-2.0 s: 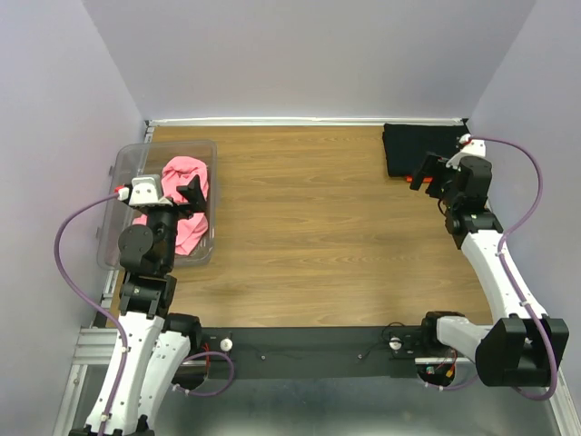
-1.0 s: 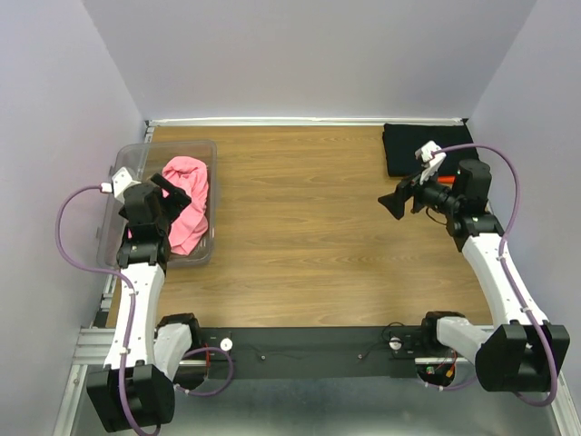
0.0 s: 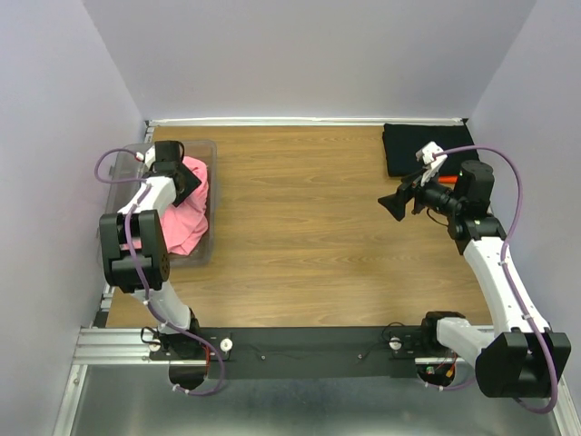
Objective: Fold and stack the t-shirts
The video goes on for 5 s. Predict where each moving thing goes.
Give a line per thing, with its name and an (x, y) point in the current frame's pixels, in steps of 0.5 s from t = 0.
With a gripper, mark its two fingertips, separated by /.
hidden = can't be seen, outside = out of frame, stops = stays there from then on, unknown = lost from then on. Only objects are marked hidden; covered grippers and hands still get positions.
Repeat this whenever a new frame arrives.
pink t-shirt: (178, 209) (194, 172) (252, 132) (308, 182) (318, 239) stops
robot's left gripper: (182, 198)/(194, 186) (197, 162)/(197, 162) outside (318, 95)/(319, 95) (248, 132)/(284, 144) (239, 186)/(271, 196) (263, 198)/(289, 209) (281, 253)/(299, 260) (290, 265)/(307, 269) (300, 257)/(316, 260) (305, 255)/(305, 255)
robot's right gripper: (380, 198)/(400, 180) (380, 199)/(400, 181) (380, 200)/(400, 182) (388, 195)/(412, 179) (382, 203)/(403, 186) (369, 219)/(383, 205) (359, 223)/(371, 211) (341, 170)/(360, 163) (336, 167)/(353, 165) (337, 169)/(348, 168) (341, 163)/(341, 162)

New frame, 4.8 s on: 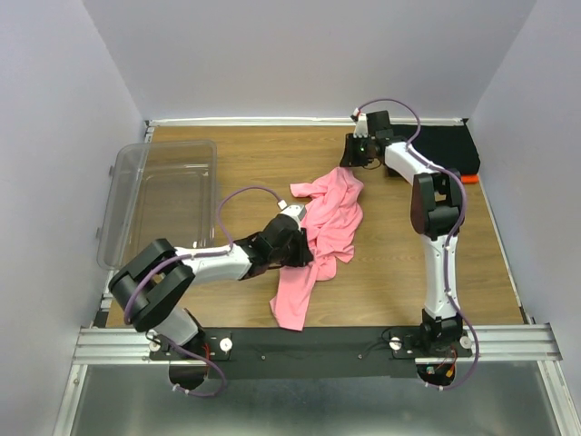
pink t-shirt: (318, 239) (319, 235) (319, 238) (319, 233) (324, 162) (324, 170) (334, 243) (334, 243) (334, 243) (335, 244) (338, 255)
robot's left gripper: (307, 256)/(312, 257) (299, 235)/(299, 235) (296, 251)/(296, 251) (297, 245)/(297, 245) (257, 152)/(257, 152) (257, 134)/(257, 134) (285, 266)/(297, 274) (275, 236)/(294, 241) (270, 235)/(288, 239) (267, 234)/(285, 238) (276, 224)/(295, 228)
robot's right gripper: (339, 165)/(343, 165) (340, 153)/(346, 152) (334, 169)/(344, 168) (338, 167)/(338, 167) (371, 79)/(371, 79) (396, 91)/(396, 91) (390, 253)/(399, 227) (374, 242)/(385, 231) (383, 239)/(398, 231) (387, 233)/(387, 233) (343, 310)/(343, 310)

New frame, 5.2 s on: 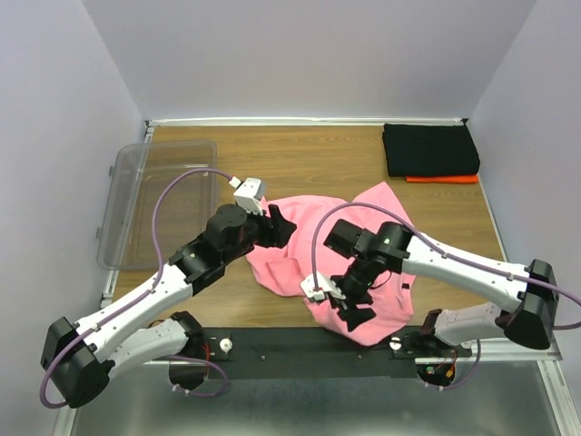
robot's left gripper: (275, 220)/(295, 225) (256, 206)/(279, 206) (254, 210)/(276, 210) (261, 204)/(264, 203) (254, 221)/(254, 221) (254, 236)/(254, 236) (255, 246)/(255, 246) (245, 236)/(261, 232) (236, 233)/(254, 227) (228, 235)/(246, 229) (230, 225)/(244, 220)
robot's right gripper: (348, 329)/(334, 308) (409, 204)/(423, 200) (401, 202)/(411, 201) (399, 204)/(409, 203) (386, 194)/(395, 193) (386, 194)/(386, 194) (401, 185)/(401, 185) (400, 202)/(400, 202) (403, 202)/(403, 202) stops

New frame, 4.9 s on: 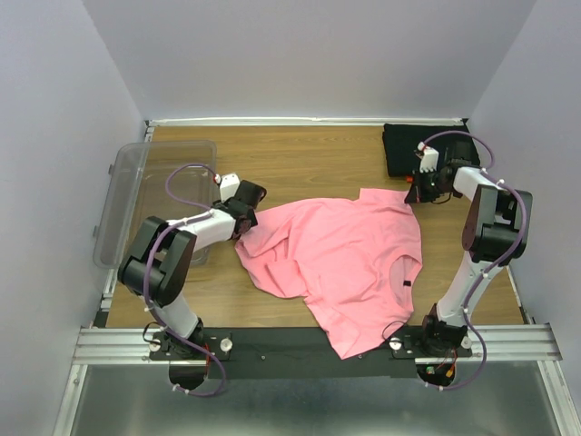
pink t-shirt: (340, 264) (340, 264) (342, 263) (348, 263) stops
robot's left gripper: (230, 225)/(245, 220) (235, 220)/(244, 217) (236, 217)/(250, 214) (242, 215)/(258, 213) (239, 207)/(254, 205) (244, 206)/(256, 205) (248, 206)/(255, 205) (254, 207)/(254, 207) (253, 201)/(253, 201) stops
robot's right gripper: (405, 201)/(405, 201) (407, 201)/(407, 201) (417, 205)/(417, 205) (426, 210)/(426, 210) (431, 210)/(431, 210) (431, 210)/(431, 210) (430, 210)/(430, 210) (430, 206)/(430, 206) (431, 195)/(434, 196) stops

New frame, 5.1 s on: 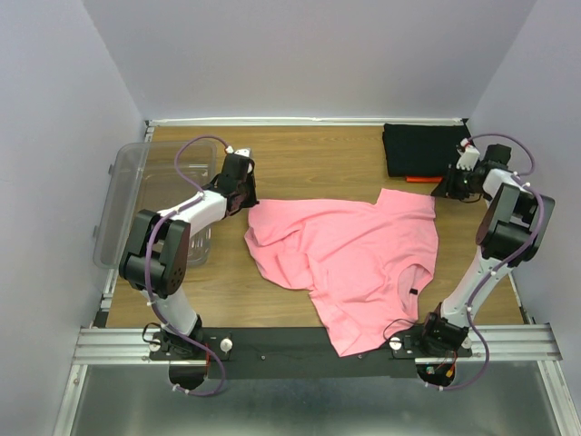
pink t-shirt: (352, 262) (352, 262) (352, 261) (350, 249) (345, 210) (343, 169) (340, 127) (357, 192) (345, 232) (330, 228) (331, 223)
robot's left gripper: (253, 199)/(253, 199) (254, 200)/(254, 200) (254, 198)/(254, 198) (256, 176)/(256, 176) (251, 128)/(251, 128) (237, 111)/(237, 111) (157, 88)/(157, 88) (180, 100)/(180, 100) (245, 141)/(245, 141) (259, 145)/(259, 145) (249, 137)/(249, 137)
robot's right gripper: (432, 194)/(436, 195) (432, 197)/(437, 198) (431, 199)/(431, 199) (437, 169)/(437, 169) (437, 141)/(437, 141) (452, 108)/(452, 108) (537, 28)/(537, 28) (553, 14)/(553, 14) (441, 135)/(441, 135) (417, 145)/(417, 145) (419, 120)/(419, 120)

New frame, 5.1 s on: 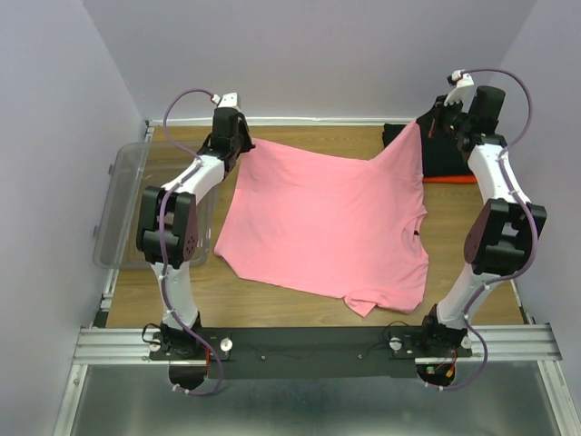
pink t-shirt: (331, 223) (359, 138) (359, 177) (345, 230) (325, 253) (329, 231) (328, 227) (326, 219) stops
robot's left gripper: (249, 138)/(249, 138) (227, 88)/(227, 88) (179, 93)/(179, 93) (237, 122)/(237, 122) (253, 154)/(253, 154) (249, 143)/(249, 143) (246, 137)/(246, 137) (239, 120)/(250, 117) (219, 111)/(238, 109) (211, 193)/(237, 197) (226, 211)/(244, 211)
robot's right gripper: (416, 120)/(416, 120) (496, 45)/(496, 45) outside (452, 108)/(452, 108) (420, 158)/(420, 158) (423, 127)/(423, 127) (419, 118)/(419, 118) (408, 96)/(417, 94) (400, 161)/(409, 156) (398, 232)/(407, 229) (398, 233)/(399, 233)

